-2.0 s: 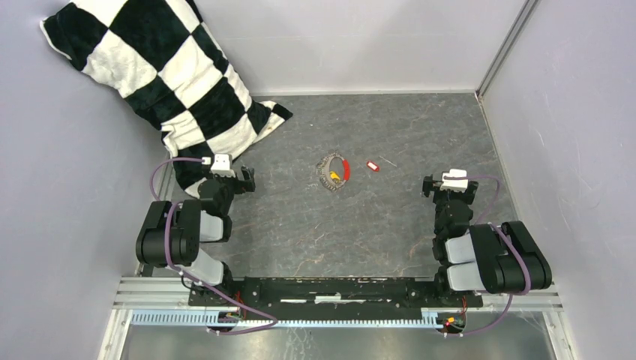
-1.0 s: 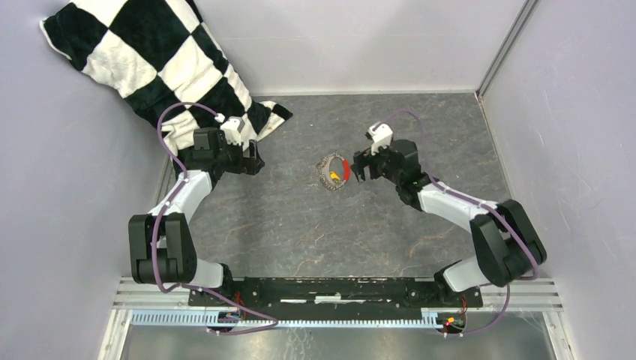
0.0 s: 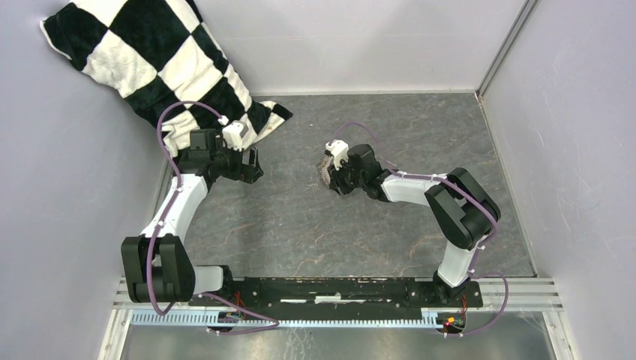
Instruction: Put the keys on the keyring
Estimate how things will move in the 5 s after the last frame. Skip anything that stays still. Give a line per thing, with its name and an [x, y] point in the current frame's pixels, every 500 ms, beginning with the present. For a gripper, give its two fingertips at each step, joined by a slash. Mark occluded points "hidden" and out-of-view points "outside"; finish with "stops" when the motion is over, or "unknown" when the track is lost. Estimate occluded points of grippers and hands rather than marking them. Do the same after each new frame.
large metal keyring with red handle: [334, 171] [331, 172] [327, 178] [330, 203] [319, 202] [311, 200] [306, 200] [306, 201] [310, 194] [309, 192] [306, 203]
robot's left gripper: [239, 166]/[261, 173] [239, 166]/[260, 174] [247, 167]/[265, 178] [272, 165]/[281, 186] [292, 184]/[296, 199] [296, 182]/[299, 194] [297, 182]/[300, 198] [301, 189]/[301, 200] [298, 197]/[298, 198] [294, 191]/[295, 202] [298, 187]/[299, 195]
robot's right gripper: [330, 186]/[334, 182] [336, 185]/[337, 183] [333, 177]/[333, 177] [321, 182]/[321, 182] [310, 182]/[310, 182] [305, 183]/[305, 183] [302, 185]/[302, 185] [299, 187]/[299, 187] [302, 176]/[302, 176] [304, 175]/[304, 175] [302, 182]/[302, 182]

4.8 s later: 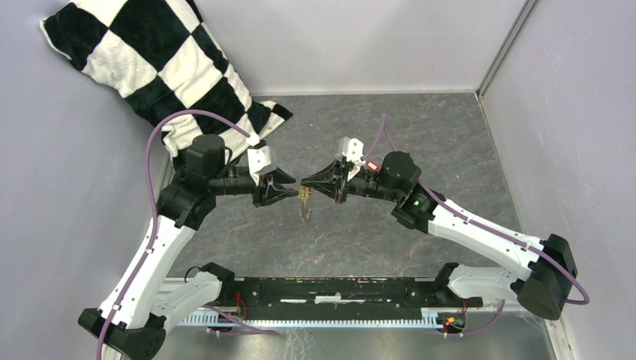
robot's left gripper: [296, 183]/[298, 192] [299, 190]/[300, 195] [300, 195]/[300, 195] [299, 196]/[299, 196] [297, 192]/[297, 192] [294, 201]/[294, 201] [294, 204]/[294, 204] [298, 198]/[298, 198] stops
robot's right gripper: [302, 180]/[302, 180] [300, 185]/[300, 185] [298, 189]/[298, 189] [297, 200]/[300, 179] [313, 203]/[317, 180] [309, 203]/[310, 191] [314, 201]/[315, 192] [308, 206]/[309, 197] [305, 201]/[305, 194] [304, 199]/[304, 195] [303, 194]/[303, 194]

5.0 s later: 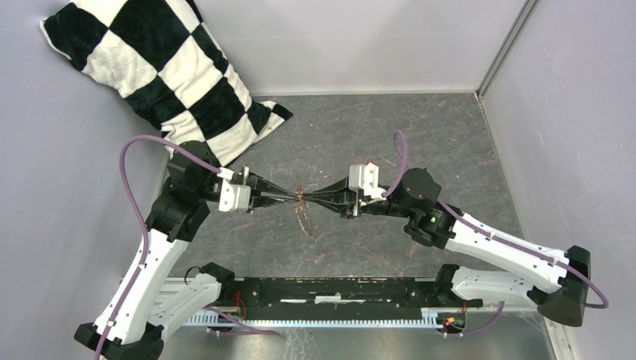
robot's right gripper: [302, 194]/[302, 194] [302, 193]/[302, 193] [303, 198]/[303, 198] [301, 200]/[301, 200] [300, 205]/[301, 202] [316, 203]/[318, 191] [313, 204]/[315, 193] [299, 195]/[301, 186] [292, 196]/[293, 188] [301, 195]/[302, 186] [314, 189]/[317, 180]

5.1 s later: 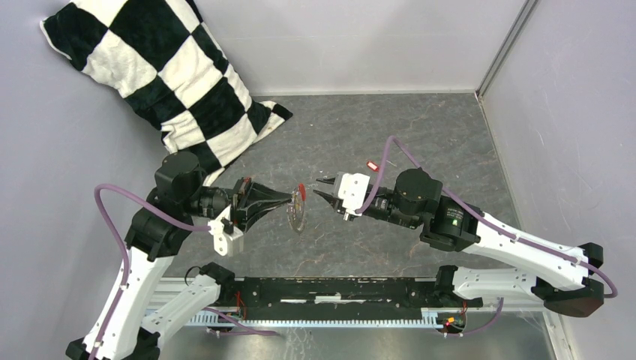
robot's right gripper: [313, 190]/[315, 181] [295, 190]/[297, 181] [288, 198]/[289, 189] [288, 196]/[288, 194] [300, 198]/[300, 198] [300, 202]/[300, 202] [297, 204]/[297, 204] stops

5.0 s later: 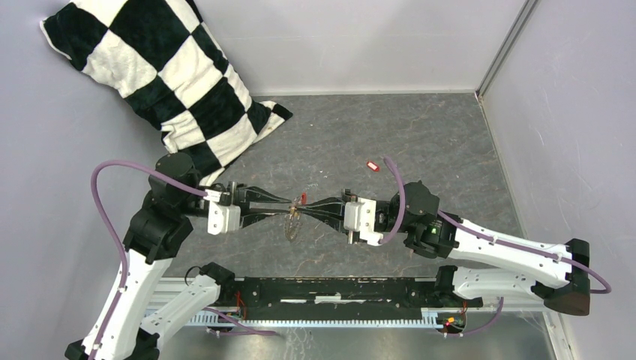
robot's right gripper: [295, 208]/[295, 208] [294, 210]/[294, 210] [293, 212]/[293, 212] [292, 214]/[292, 214] [292, 214]/[292, 213] [303, 217]/[305, 203] [301, 215]/[302, 204] [292, 225]/[292, 217] [291, 216]/[292, 209] [327, 166]/[339, 147] [304, 195]/[305, 179]

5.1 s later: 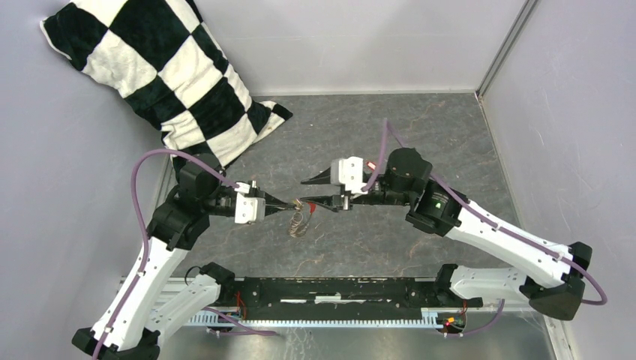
robot's right gripper: [300, 198]/[301, 184] [297, 213]/[296, 204] [295, 205]/[295, 204] [301, 206]/[301, 206] [297, 206]/[297, 206] stops

